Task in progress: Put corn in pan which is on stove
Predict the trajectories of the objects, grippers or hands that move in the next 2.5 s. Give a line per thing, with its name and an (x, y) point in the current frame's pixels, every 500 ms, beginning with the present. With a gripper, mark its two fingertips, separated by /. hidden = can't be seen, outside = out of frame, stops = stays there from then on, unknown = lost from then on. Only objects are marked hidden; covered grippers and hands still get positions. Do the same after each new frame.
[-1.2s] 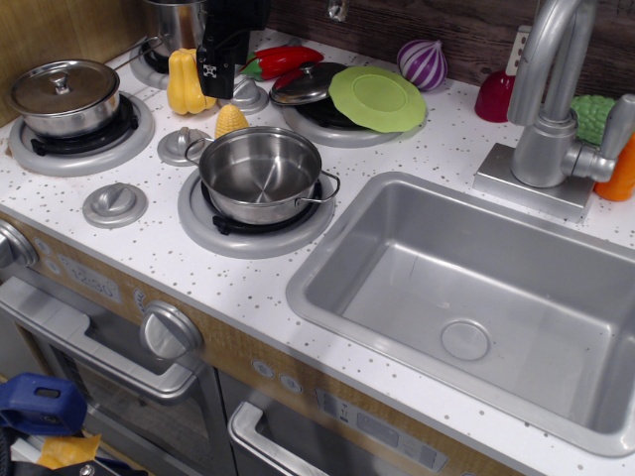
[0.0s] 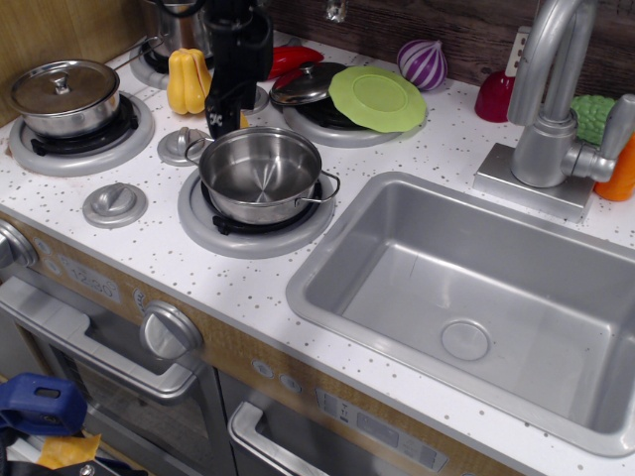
yellow toy corn: (231, 126) (231, 118) (231, 87) (234, 97) (238, 153) (252, 144)
black robot gripper: (224, 140)/(242, 109) (221, 129)/(237, 110) (224, 99)/(236, 81) (233, 110)/(237, 91) (244, 169)/(239, 145) (258, 161)/(251, 137)

